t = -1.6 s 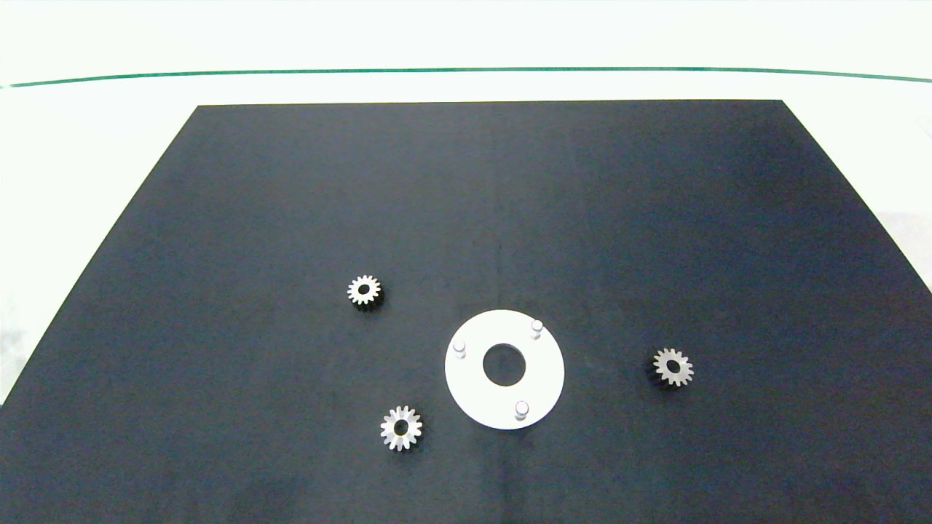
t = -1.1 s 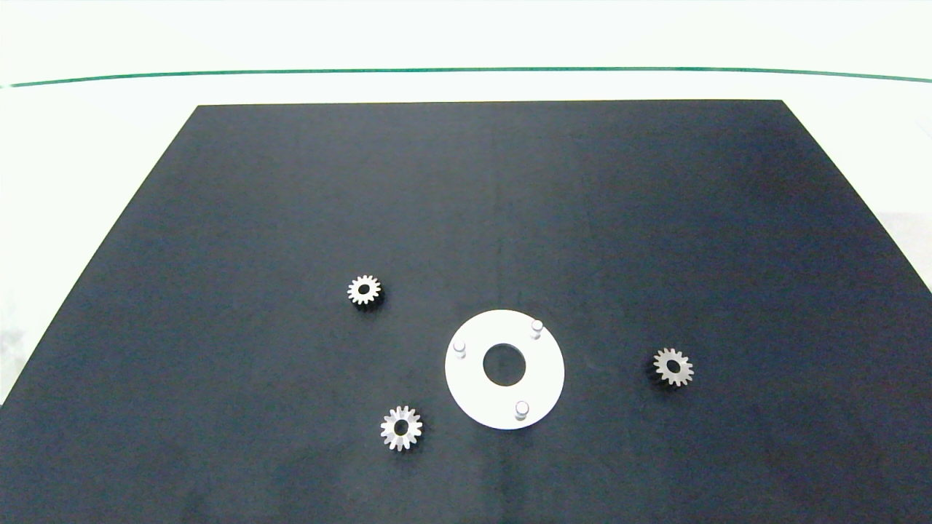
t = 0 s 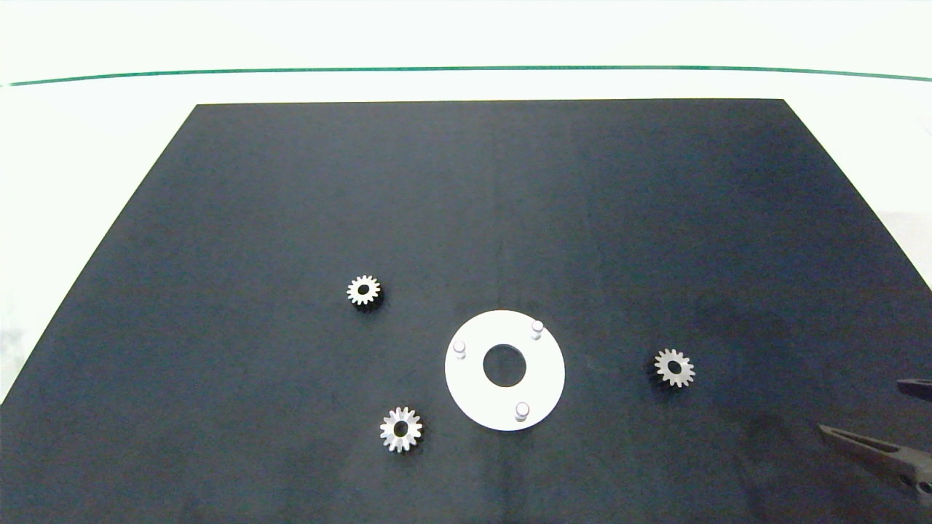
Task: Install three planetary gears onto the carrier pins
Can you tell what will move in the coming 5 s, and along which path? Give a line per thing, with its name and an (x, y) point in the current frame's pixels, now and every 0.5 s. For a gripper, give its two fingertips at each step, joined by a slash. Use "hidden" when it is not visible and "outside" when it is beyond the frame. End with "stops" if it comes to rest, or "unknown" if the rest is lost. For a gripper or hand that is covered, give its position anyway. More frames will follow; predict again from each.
small silver gear: (673, 368) (673, 368) (673, 368) (673, 368) (673, 368) (673, 368) (673, 368) (673, 368) (673, 368) (676, 369) (692, 362)
robot's right gripper: (825, 425)/(906, 380) (752, 414)/(816, 365) (698, 398)/(756, 354) (664, 393)/(716, 352) (659, 388)/(702, 354) (655, 376)/(689, 349) (658, 373)/(684, 353) (661, 372)/(678, 359) (666, 371)/(674, 364) (672, 372)/(674, 371) (693, 362)/(694, 361)

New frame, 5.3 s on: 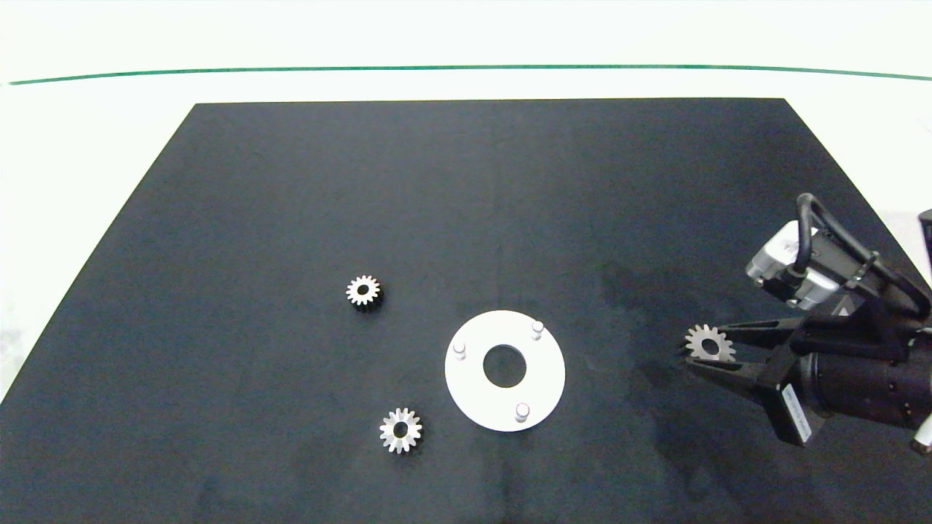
small silver gear: (708, 346) (679, 355) (630, 371) (600, 353) (583, 326) (565, 314) (558, 312) (551, 311) (545, 314) stops
robot's right gripper: (702, 342)/(704, 340) (678, 348)/(680, 345) (620, 378)/(622, 375) (596, 345)/(598, 343) (580, 319)/(583, 317) (562, 307)/(564, 305) (557, 307)/(559, 305) (549, 305)/(551, 303) (544, 310)/(547, 308) stops

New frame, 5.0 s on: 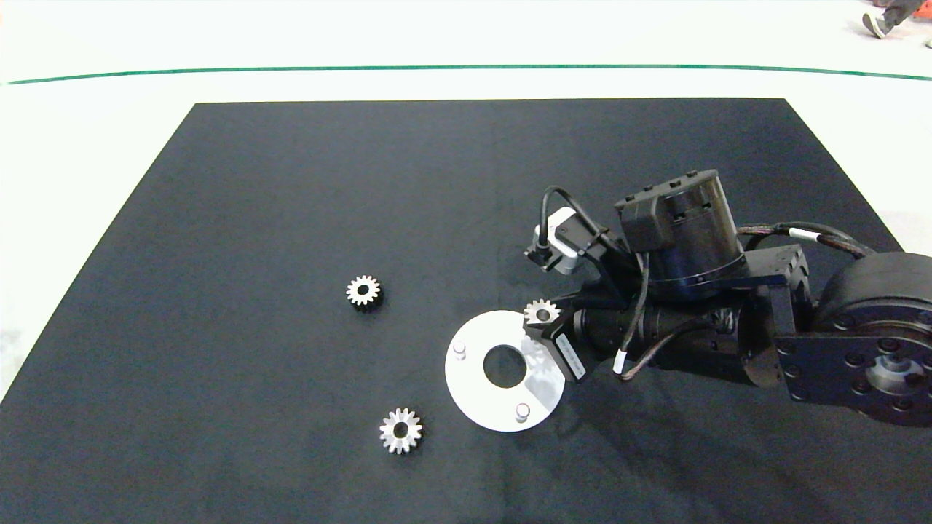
robot's left gripper: outside outside outside outside outside outside outside (27, 479)/outside (101, 438)/outside (189, 431)/outside (266, 407)/(322, 507)
robot's right gripper: (540, 312)/(542, 310) (538, 314)/(540, 312) (538, 316)/(540, 314) (552, 312)/(554, 310) (570, 321)/(634, 268) (684, 333)/(759, 279) outside outside outside outside outside

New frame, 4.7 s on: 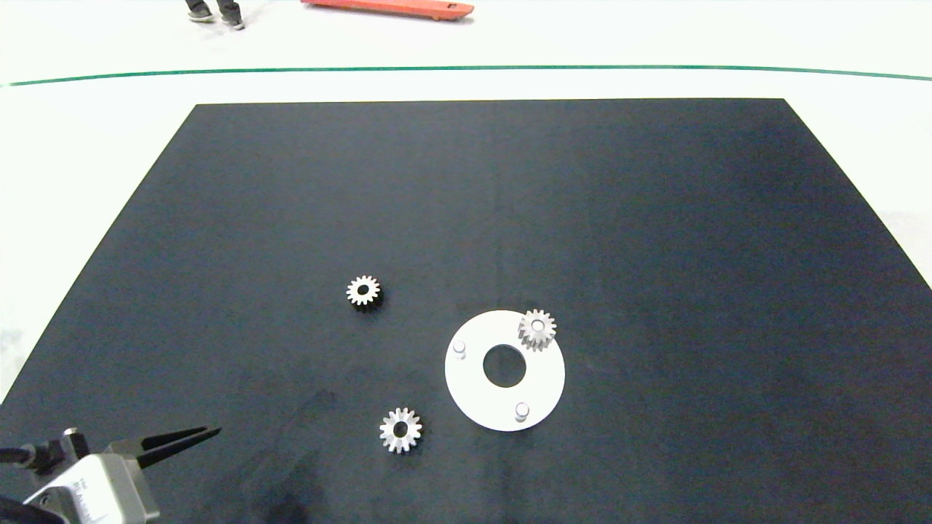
robot's left gripper: (209, 432)/outside (304, 398)/(361, 496) (372, 402)/(426, 497) (384, 392)/(435, 481) (369, 386)/(413, 466) (368, 392)/(406, 459) (373, 397)/(404, 451) (378, 407)/(401, 448) (391, 423)/(407, 453) (394, 432)/(403, 448) (396, 438)/(399, 444)

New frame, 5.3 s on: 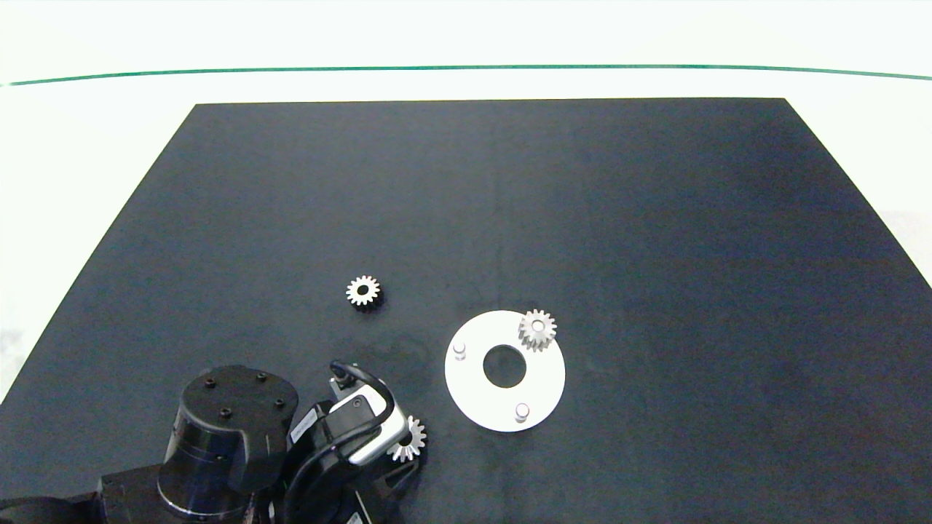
small silver gear: (406, 438) (424, 431) (456, 425) (492, 414) (513, 410) (523, 411) (533, 412) hidden hidden hidden hidden
robot's left gripper: (399, 442)/(399, 442) (415, 437)/(415, 437) (450, 427)/(450, 427) (491, 417)/(491, 417) (511, 403)/(511, 403) (525, 411)/(525, 411) (530, 409)/(530, 409) (525, 412)/(525, 412) (519, 411)/(519, 411) stops

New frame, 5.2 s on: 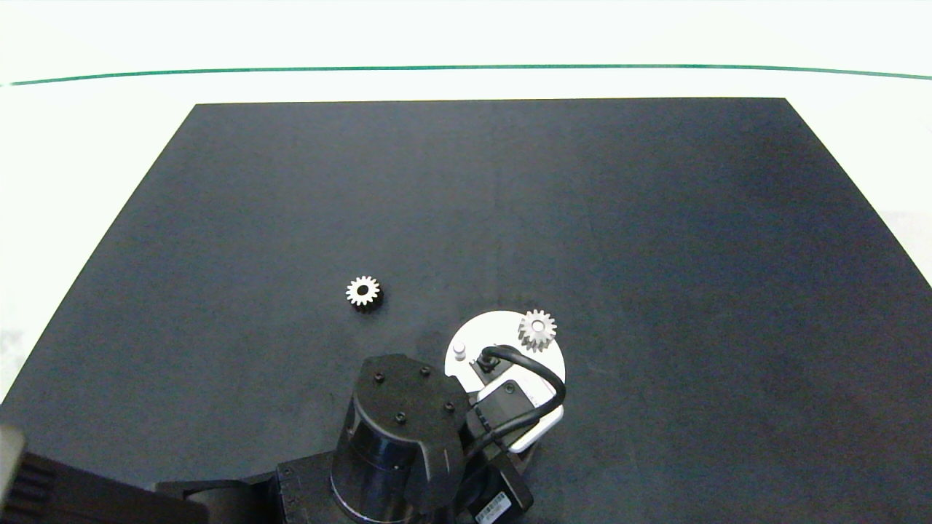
robot's left gripper: (516, 412)/(516, 412) (519, 410)/(519, 410) (488, 373)/(548, 458) (487, 374)/(547, 459) (438, 370)/(497, 460) (317, 268)/(379, 336) (331, 248)/(387, 300) (352, 268)/(403, 318) (350, 264)/(393, 306) (348, 275)/(382, 308) (350, 282)/(377, 309)

